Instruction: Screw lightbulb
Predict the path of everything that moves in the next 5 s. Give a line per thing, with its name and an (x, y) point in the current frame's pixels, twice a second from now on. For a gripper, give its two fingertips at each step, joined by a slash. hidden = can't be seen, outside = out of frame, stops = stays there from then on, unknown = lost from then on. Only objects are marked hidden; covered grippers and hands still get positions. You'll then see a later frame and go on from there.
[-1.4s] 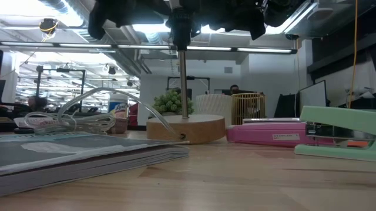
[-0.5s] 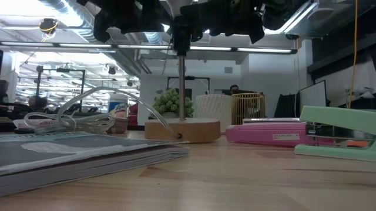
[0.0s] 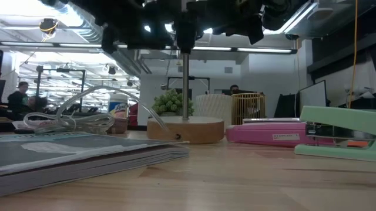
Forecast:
table lamp with round wooden base and cord: (186, 97) (186, 97) (186, 98) (186, 98) (186, 98) (190, 98) (194, 97) (190, 98) (185, 97) (194, 97) (195, 97)
white light bulb: (185, 2) (185, 2) (185, 3) (185, 4) (186, 5) (191, 5) (195, 2) (190, 4) (187, 3) (193, 2) (194, 2)
pink stapler: (281, 132) (281, 132) (281, 132) (281, 132) (281, 132) (287, 133) (297, 133) (302, 134) stops
robot's left gripper: (165, 47)/(171, 44) (155, 25)/(161, 21) (172, 24)/(178, 18) (176, 30)/(182, 24) (173, 39)/(179, 35) (172, 43)/(178, 40) (166, 52)/(172, 51) (159, 23)/(165, 20) (173, 18)/(178, 12) (174, 48)/(180, 43) (162, 43)/(169, 41)
robot's right gripper: (187, 6)/(177, 13) (184, 14)/(176, 21) (184, 14)/(176, 21) (184, 15)/(177, 22) (188, 12)/(179, 19) (190, 15)/(181, 22) (199, 8)/(187, 16) (191, 14)/(182, 22) (188, 10)/(180, 17) (194, 8)/(184, 15) (197, 8)/(186, 16)

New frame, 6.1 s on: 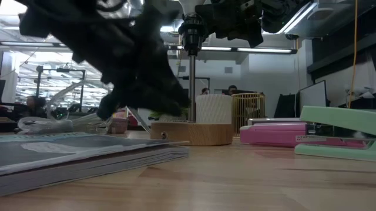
table lamp with round wooden base and cord: (192, 98) (192, 98) (193, 97) (195, 97) (198, 96) (197, 89) (195, 84) (192, 92) (189, 97) stops
robot's left gripper: (181, 110)/(188, 103) (157, 140)/(165, 136) (144, 136)/(152, 134) (155, 131)/(161, 131) (153, 123)/(158, 125) (157, 121)/(162, 121) (159, 111)/(163, 112) (149, 105)/(151, 106) (173, 88)/(177, 82) (209, 104)/(215, 98) (192, 129)/(199, 125)
robot's right gripper: (194, 10)/(184, 18) (194, 11)/(184, 18) (194, 10)/(184, 18) (195, 10)/(184, 18) (197, 8)/(186, 16) outside/(189, 6) outside (194, 7)/(183, 14) (191, 9)/(182, 16) stops

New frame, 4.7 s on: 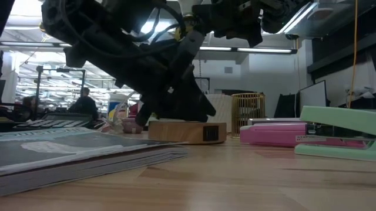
table lamp with round wooden base and cord: (188, 97) (186, 98) (187, 98) (192, 96) (204, 95) (213, 94) (219, 93) (214, 95) (206, 97) stops
white light bulb: (190, 2) (189, 4) (192, 4) (201, 2) (209, 1) (218, 1) (219, 0) (214, 1) (207, 1) stops
pink stapler: (302, 134) (302, 134) (302, 134) (302, 134) (302, 134) (302, 134) (312, 134) (314, 134) stops
robot's left gripper: (206, 119)/(212, 114) (183, 137)/(190, 134) (177, 138)/(184, 137) (169, 134)/(175, 133) (169, 128)/(174, 129) (179, 120)/(184, 122) (182, 126)/(186, 127) (170, 121)/(175, 122) (179, 75)/(185, 72) (193, 115)/(199, 110) (206, 136)/(214, 131)
robot's right gripper: (191, 9)/(182, 16) (191, 10)/(181, 17) (194, 13)/(184, 21) (207, 4)/(194, 11) outside/(203, 4) outside outside (217, 3)/(202, 9) (212, 6)/(198, 12) stops

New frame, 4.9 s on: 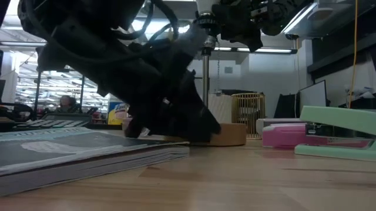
table lamp with round wooden base and cord: (206, 97) (211, 96) (220, 94) (216, 94) (215, 97) (223, 101) stops
white light bulb: (206, 2) (209, 1) (209, 1) (201, 4) (188, 8) (188, 24) (196, 61) (204, 92) (202, 113) (192, 119) (181, 122)
gold wire basket: (248, 115) (248, 115) (248, 115) (248, 115) (248, 115) (248, 115) (248, 115) (250, 115) (257, 115) (259, 115) (261, 115)
robot's left gripper: (209, 139)/(217, 133) (186, 135)/(194, 132) (173, 130)/(180, 129) (170, 108)/(176, 107) (148, 46)/(153, 44) (146, 45)/(151, 41) (146, 48)/(151, 45) (145, 49)/(150, 46) (145, 49)/(150, 47) (145, 49)/(150, 47) (145, 44)/(150, 41)
robot's right gripper: (210, 8)/(197, 14) (214, 4)/(200, 11) (216, 3)/(201, 10) (207, 3)/(194, 9) outside/(182, 5) (178, 8)/(175, 15) (194, 66)/(196, 70) (213, 95)/(215, 99) (213, 121)/(215, 123) (211, 119)/(216, 124) (209, 94)/(213, 108)

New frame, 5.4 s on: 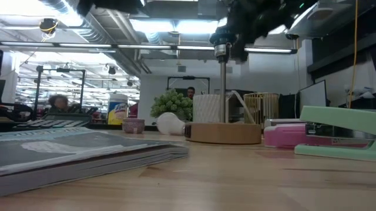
robot's left gripper: (139, 15)/(143, 11) outside outside (93, 19)/(94, 16) (98, 55)/(99, 53) (98, 69)/(100, 68) stops
robot's right gripper: (215, 42)/(216, 59) outside/(233, 13) outside outside (288, 28)/(271, 43) (293, 63)/(276, 77) (293, 68)/(277, 82) (296, 78)/(280, 92) stops

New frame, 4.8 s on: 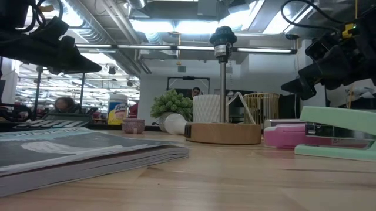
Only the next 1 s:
robot's right gripper: (296, 78)/(280, 92) (301, 73)/(284, 87) (303, 57)/(285, 71)

